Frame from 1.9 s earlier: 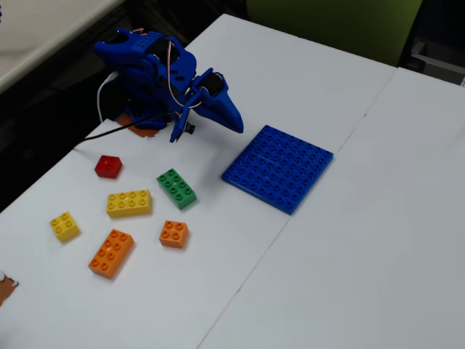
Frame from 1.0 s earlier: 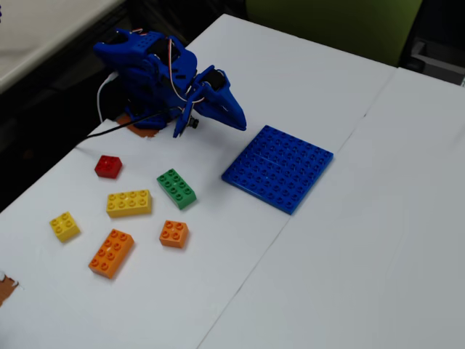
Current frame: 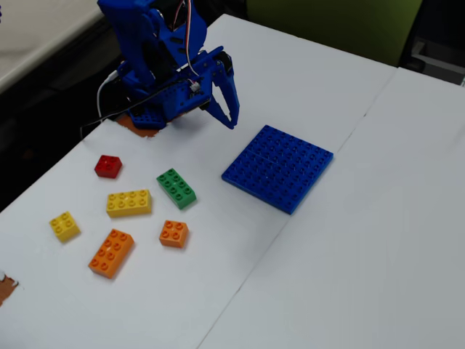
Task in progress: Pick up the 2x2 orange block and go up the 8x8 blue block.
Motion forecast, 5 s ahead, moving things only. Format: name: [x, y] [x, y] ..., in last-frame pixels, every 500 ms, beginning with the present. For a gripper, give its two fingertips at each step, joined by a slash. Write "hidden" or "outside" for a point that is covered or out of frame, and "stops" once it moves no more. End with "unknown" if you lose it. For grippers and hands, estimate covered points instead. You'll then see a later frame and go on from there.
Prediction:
orange 2x2 block: [174, 234] [174, 234] [174, 234] [174, 234] [174, 234] [174, 234] [174, 234] [174, 234] [173, 234] [175, 227] [193, 197]
gripper: [235, 129]/[235, 129] [212, 156]/[213, 156] [187, 191]/[190, 190] [174, 210]/[177, 209] [167, 222]/[172, 222] [167, 229]/[178, 231] [162, 235]/[182, 238] [162, 236]/[182, 238] [164, 240]/[180, 242] [165, 239]/[178, 241] [158, 220]/[173, 220]

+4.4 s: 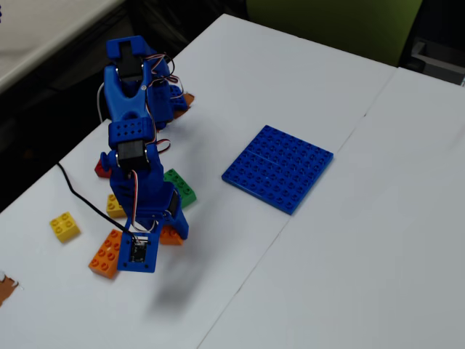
orange 2x2 block: [171, 233] [189, 203] [207, 173] [225, 143] [256, 131] [275, 125] [278, 128] [279, 130] [277, 131] stops
gripper: [165, 239]/[179, 241] [160, 228]/[174, 228] [171, 187]/[187, 183] [222, 152]/[235, 145] [260, 132]/[271, 124] [273, 139]/[283, 130] [275, 141]/[284, 132] [277, 143]/[286, 134] [274, 145]/[284, 136] stops

